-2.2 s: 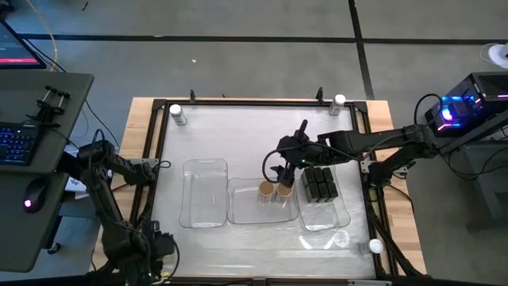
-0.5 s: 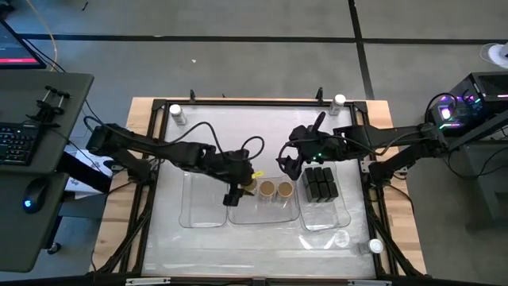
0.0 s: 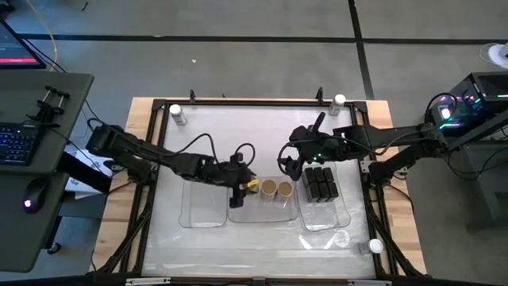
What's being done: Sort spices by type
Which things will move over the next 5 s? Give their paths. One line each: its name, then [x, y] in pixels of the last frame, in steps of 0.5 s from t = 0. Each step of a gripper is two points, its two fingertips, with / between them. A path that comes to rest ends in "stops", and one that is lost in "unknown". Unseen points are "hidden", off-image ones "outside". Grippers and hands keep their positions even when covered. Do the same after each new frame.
robot's left gripper: [256, 176]/[256, 189] [257, 179]/[257, 193] [261, 179]/[261, 194] [260, 176]/[260, 191] [260, 173]/[260, 190] [253, 162]/[253, 181] [211, 129]/[218, 146] [170, 114]/[186, 118] [170, 115]/[185, 115] [167, 115]/[182, 115] [164, 112]/[180, 110]
robot's right gripper: [278, 160]/[287, 145] [278, 158]/[287, 143] [277, 157]/[287, 143] [277, 157]/[287, 143] [277, 157]/[287, 143] [276, 157]/[285, 143] [273, 143]/[285, 133] [255, 141]/[265, 132] [259, 139]/[269, 128] [267, 121]/[274, 111] [267, 118]/[275, 109]

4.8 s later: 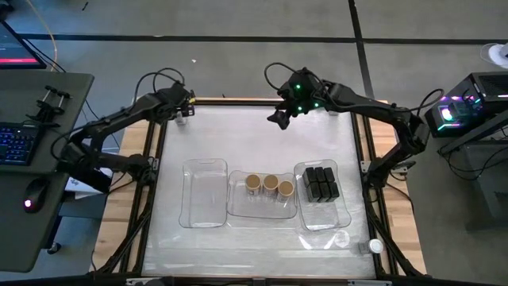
white-capped spice bottle: [178, 115] [182, 114] [187, 113] [190, 113] [191, 109] [199, 123] [206, 160] [197, 173] [194, 178] stops
robot's left gripper: [165, 112]/[181, 110] [166, 114]/[181, 111] [175, 111]/[190, 108] [179, 111]/[192, 111] [184, 111]/[191, 112] [199, 110]/[204, 113] [200, 163]/[201, 171] [195, 168]/[196, 176] [193, 169]/[194, 179] [195, 168]/[196, 182] [209, 143]/[212, 159]
robot's right gripper: [267, 119]/[275, 109] [266, 117]/[274, 107] [266, 117]/[274, 108] [267, 118]/[275, 108] [267, 118]/[275, 108] [267, 117]/[275, 107] [268, 117]/[275, 107] [268, 117]/[275, 107] [268, 117]/[275, 107] [268, 117]/[275, 107] [285, 114]/[294, 106]

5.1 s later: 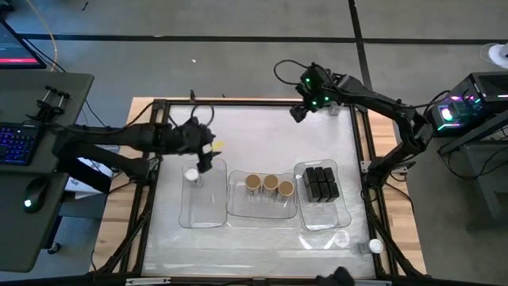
white-capped spice bottle: [337, 105] [337, 105] [337, 105] [336, 104] [334, 104] [325, 108] [294, 126] [261, 139] [240, 139] [231, 141] [232, 141]
robot's left gripper: [215, 137]/[220, 152] [223, 106]/[231, 117] [216, 101]/[224, 110] [216, 101]/[224, 110] [216, 101]/[224, 110] [216, 101]/[224, 110] [216, 101]/[224, 110] [224, 107]/[231, 116] [228, 112]/[233, 121] [222, 120]/[225, 132] [242, 124]/[239, 138]
robot's right gripper: [291, 114]/[301, 106] [324, 94]/[339, 92] [340, 95]/[341, 94] [339, 100]/[339, 100] [340, 97]/[340, 97] [329, 103]/[329, 103] [297, 123]/[297, 123] [262, 136]/[262, 136] [236, 135]/[236, 135] [250, 99]/[250, 99] [290, 86]/[290, 86]

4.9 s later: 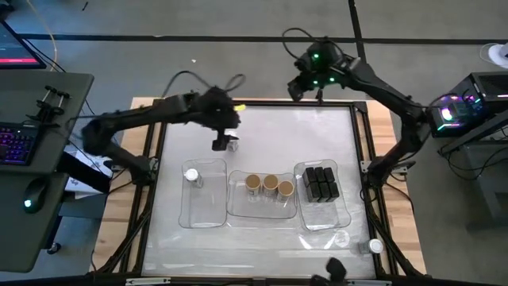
white-capped spice bottle: [194, 178] [194, 178] [194, 178] [194, 178] [194, 178] [190, 178] [185, 177] stops
white-capped spice bottle: [232, 141] [232, 141] [232, 143] [219, 154] [206, 166] [201, 174] [204, 176] [201, 175] [199, 175] stops
robot's left gripper: [240, 122]/[238, 137] [235, 132]/[229, 144] [236, 134]/[229, 145] [232, 138]/[229, 145] [219, 135]/[218, 144] [215, 173]/[213, 182] [203, 171]/[200, 179] [195, 166]/[196, 175] [196, 168]/[198, 178] [197, 165]/[200, 177] [192, 143]/[194, 149]

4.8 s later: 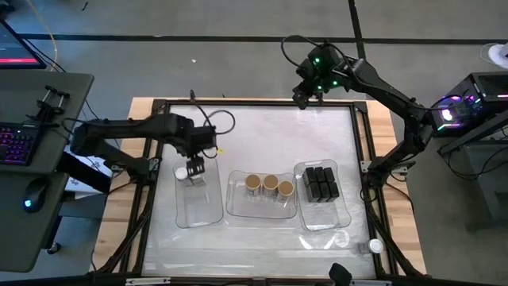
white-capped spice bottle: [371, 247] [371, 247] [371, 247] [371, 247] [371, 247] [371, 247] [371, 247] [371, 247] [371, 247] [365, 253] [361, 262]
robot's left gripper: [197, 150]/[200, 162] [192, 152]/[192, 152] [196, 156]/[196, 156] [211, 162]/[211, 162] [216, 134]/[216, 134] [241, 119]/[241, 119] [243, 113]/[243, 113] [243, 113]/[243, 113] [243, 113]/[243, 113] [244, 115]/[244, 115] [245, 112]/[245, 112]
robot's right gripper: [293, 91]/[293, 91] [293, 92]/[293, 92] [293, 92]/[293, 92] [293, 91]/[293, 91] [307, 90]/[307, 90] [324, 154]/[324, 154] [359, 226]/[359, 226] [374, 241]/[374, 241] [380, 248]/[380, 248] [372, 254]/[372, 254] [363, 265]/[363, 265]

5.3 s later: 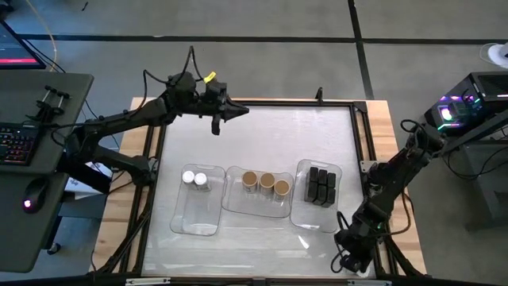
white-capped spice bottle: [359, 268] [329, 261] [302, 253] [276, 244] [254, 235] [254, 223] [254, 222] [254, 223] [254, 224] [254, 225] [247, 238]
robot's left gripper: [249, 111]/[249, 111] [256, 131]/[256, 131] [246, 139]/[246, 139] [228, 136]/[228, 136] [227, 159]/[227, 159] [222, 180]/[222, 180] [247, 208]/[244, 213] [264, 217]/[259, 234] [260, 214]/[258, 232] [259, 215]/[256, 233] [254, 224]/[251, 242]
robot's right gripper: [361, 268]/[361, 268] [332, 262]/[332, 262] [303, 233]/[303, 233] [279, 233]/[279, 233] [247, 236]/[247, 236] [267, 211]/[267, 211] [288, 186]/[288, 186] [313, 195]/[313, 195] [318, 206]/[318, 206] [316, 205]/[316, 205] [315, 203]/[315, 203]

